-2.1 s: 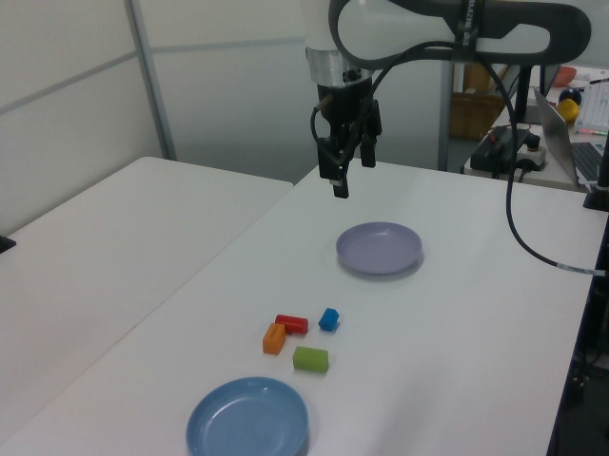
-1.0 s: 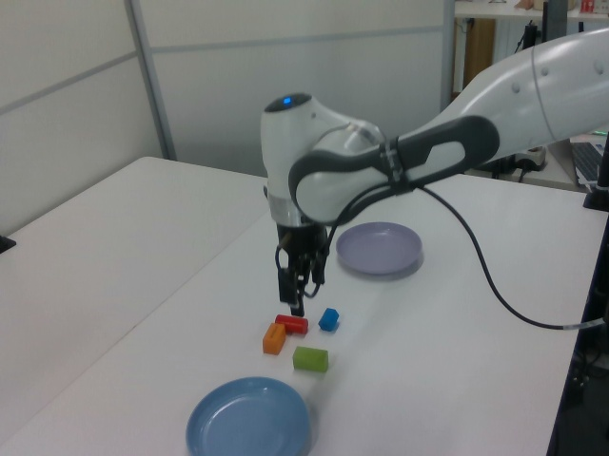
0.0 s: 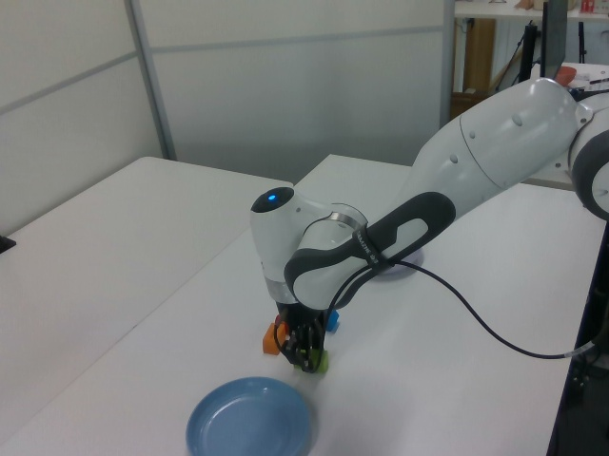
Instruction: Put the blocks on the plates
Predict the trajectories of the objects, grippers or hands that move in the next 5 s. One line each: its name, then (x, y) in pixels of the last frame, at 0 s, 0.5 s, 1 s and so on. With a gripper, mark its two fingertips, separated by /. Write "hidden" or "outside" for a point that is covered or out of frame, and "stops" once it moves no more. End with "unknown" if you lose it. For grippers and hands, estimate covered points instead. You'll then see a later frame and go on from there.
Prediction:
green block: (310, 359) (298, 340) (270, 371) (259, 430) (250, 450) stops
orange block: (274, 338) (274, 338) (274, 338) hidden hidden hidden (274, 338) (281, 333) (286, 328) (268, 338) (241, 367)
red cylinder block: (291, 324) hidden (291, 324) hidden hidden hidden (291, 324) (298, 319) (317, 301) (337, 277) (337, 272)
gripper: (319, 350)/(308, 371) (310, 344)/(304, 356) (273, 357)/(265, 370) (264, 425)/(258, 442) (255, 440)/outside (259, 382)/(233, 421) (286, 343)/(240, 357) (307, 341)/(265, 340) (296, 330)/(278, 327) (283, 336)/(267, 338) (239, 359)/(224, 366)

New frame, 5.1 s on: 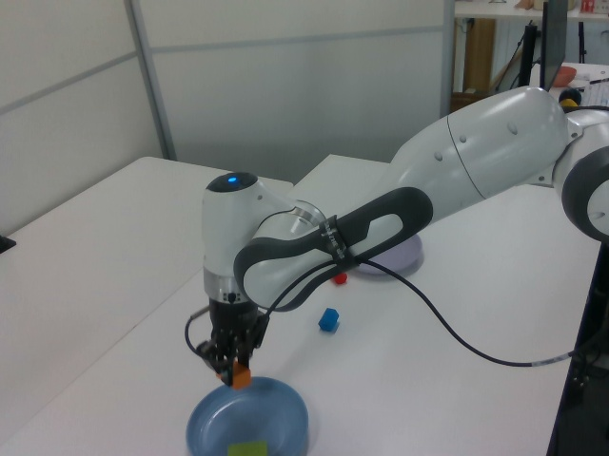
orange block: (235, 374) (251, 413) (254, 429) stops
blue block: (328, 319) (328, 319) hidden (328, 319) (328, 319) (328, 319) (328, 319) (330, 316) (341, 268) (366, 233) (376, 226)
gripper: (241, 370)/(227, 379) (258, 402)/(251, 416) (259, 419)/(254, 440) (260, 370)/(244, 411) (291, 317)/(273, 351) (336, 286)/(322, 317) (345, 298)/(334, 324) (339, 312)/(332, 328) (339, 280)/(334, 292) (380, 218)/(373, 228) (382, 231)/(369, 237)

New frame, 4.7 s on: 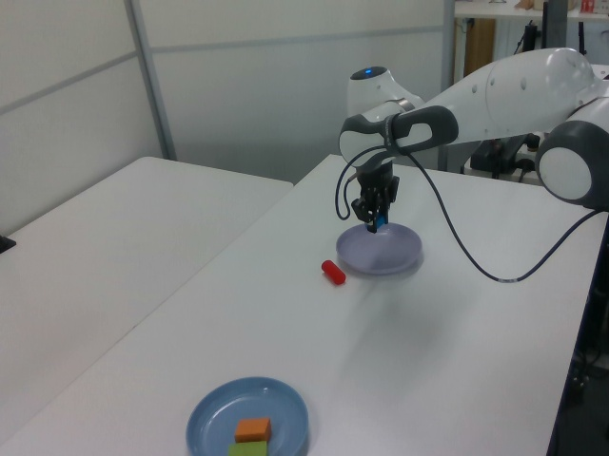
blue block: (378, 221) (374, 230) (373, 240) (373, 240) (373, 240) (373, 240) (373, 240) (373, 240) (368, 234) (376, 231) (379, 230)
red cylinder block: (333, 272) (335, 272) (340, 270) (337, 271) (333, 270) (327, 264) (325, 263) (324, 264) (320, 266) (317, 266) (332, 237)
gripper: (384, 223)/(374, 231) (382, 233)/(368, 238) (387, 241)/(361, 248) (366, 246)/(336, 255) (343, 274)/(316, 284) (337, 275)/(317, 281) (331, 235)/(304, 253) (337, 226)/(325, 251) (332, 268)/(325, 285) (331, 269)/(327, 279) (339, 247)/(334, 256)

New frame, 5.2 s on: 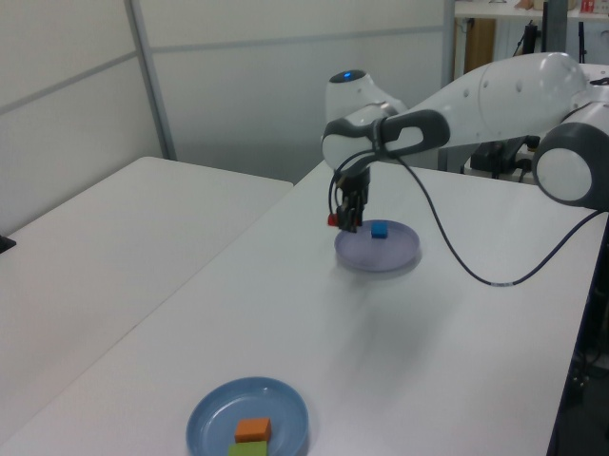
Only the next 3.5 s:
red cylinder block: (342, 221) (383, 236) (383, 253) stops
gripper: (356, 228)/(351, 236) (399, 239)/(394, 247) (394, 239)/(382, 252) (348, 231)/(321, 249) (337, 201)/(308, 223) (346, 188)/(318, 213) (345, 182)/(317, 208) (347, 187)/(319, 214)

